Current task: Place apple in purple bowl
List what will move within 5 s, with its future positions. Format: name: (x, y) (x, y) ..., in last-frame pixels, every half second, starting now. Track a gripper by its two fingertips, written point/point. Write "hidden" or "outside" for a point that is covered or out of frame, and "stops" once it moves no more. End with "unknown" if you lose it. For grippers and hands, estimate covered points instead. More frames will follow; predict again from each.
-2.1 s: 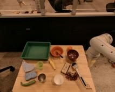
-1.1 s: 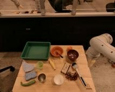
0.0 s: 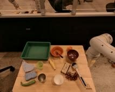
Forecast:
robot's right gripper: (89, 67)/(85, 54) (89, 67)/(85, 54) (89, 67)/(85, 54) (88, 67)/(85, 54) (86, 66)/(83, 54) (82, 64)/(81, 53) (78, 62)/(77, 51) (75, 60)/(77, 50) (74, 59)/(78, 51) (74, 59)/(78, 51) (72, 58)/(78, 51)

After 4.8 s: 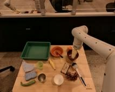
robot's right gripper: (72, 59)/(78, 51) (71, 57)/(78, 50) (71, 55)/(78, 50) (70, 54)/(77, 48) (67, 52)/(74, 47) (65, 52)/(72, 47) (65, 52)/(71, 46) (66, 51)/(72, 45) (66, 51)/(72, 46) (66, 51)/(72, 46) (66, 51)/(73, 47)

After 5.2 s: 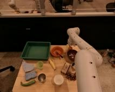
red apple: (70, 49) (70, 49) (70, 49) (70, 49) (70, 48) (70, 47) (70, 46) (71, 44) (72, 45) (73, 45) (74, 47)
robot's right gripper: (66, 51)/(73, 47) (65, 51)/(72, 47) (65, 52)/(72, 47) (65, 52)/(71, 49) (68, 51)/(69, 50) (69, 49)/(69, 49) (69, 47)/(69, 47) (70, 46)/(70, 45) (71, 46)/(71, 46) (72, 47)/(72, 46) (73, 48)/(73, 47)

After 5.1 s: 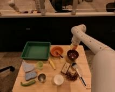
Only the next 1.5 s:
red apple: (74, 47) (74, 50) (73, 52) (73, 53)
robot's right gripper: (73, 48)/(74, 48) (73, 51)/(73, 50) (72, 52)/(73, 52) (72, 54)/(72, 53)

